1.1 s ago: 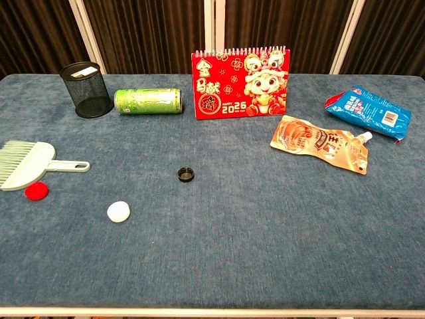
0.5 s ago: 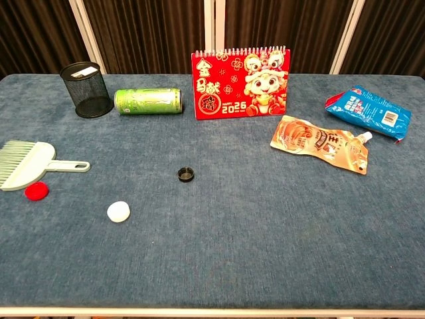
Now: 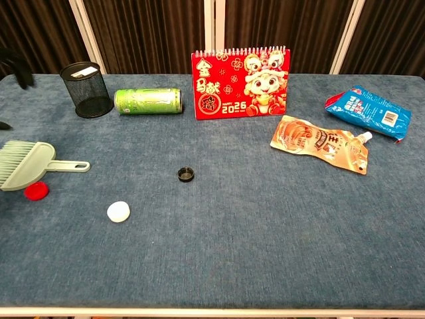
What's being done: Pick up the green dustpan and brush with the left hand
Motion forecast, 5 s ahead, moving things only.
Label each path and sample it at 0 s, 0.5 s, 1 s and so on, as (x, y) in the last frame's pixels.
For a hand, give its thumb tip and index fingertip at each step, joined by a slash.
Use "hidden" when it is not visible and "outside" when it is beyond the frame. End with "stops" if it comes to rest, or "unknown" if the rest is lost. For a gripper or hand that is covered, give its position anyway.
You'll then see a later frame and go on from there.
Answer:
green dustpan and brush: (29, 165) (29, 165) (29, 165) (29, 165) (29, 164) (30, 158) (27, 141) (15, 163) (43, 186) (98, 192) (128, 177)
red bottle cap: (37, 191) (37, 191) (37, 191) (37, 191) (37, 191) (37, 191) (37, 191) (37, 191) (57, 192) (108, 193) (131, 191)
five-fingered robot hand: (10, 127)/(25, 88) (44, 171)/(64, 140) (58, 181)/(77, 154) (62, 177)/(76, 159) (65, 172)/(73, 160) (65, 160)/(69, 148) (53, 125)/(49, 112) (36, 133)/(31, 123) (66, 155)/(62, 143) (122, 161)/(120, 146) (156, 151)/(151, 139)

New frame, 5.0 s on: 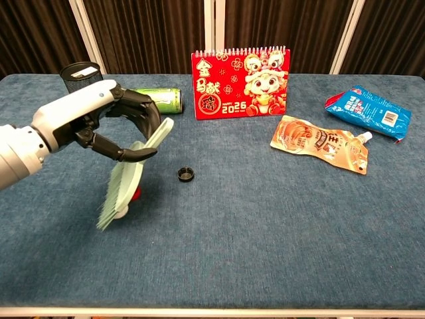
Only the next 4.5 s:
green dustpan and brush: (128, 177) (112, 174) (133, 172) (161, 163) (168, 152) (144, 158) (157, 164) (167, 148) (130, 139) (80, 158)
red bottle cap: (131, 191) (131, 191) hidden hidden hidden (169, 176) (169, 176) hidden (174, 171) (174, 171)
white bottle cap: (118, 209) (116, 207) hidden hidden (140, 194) (130, 198) hidden hidden (169, 186) (169, 186)
five-fingered robot hand: (156, 151)/(151, 139) (143, 152)/(137, 140) (166, 150)/(157, 140) (197, 136)/(186, 127) (201, 124)/(190, 117) (176, 129)/(165, 122) (191, 137)/(180, 129) (199, 122)/(188, 114) (160, 120)/(157, 107) (116, 158)/(135, 132)

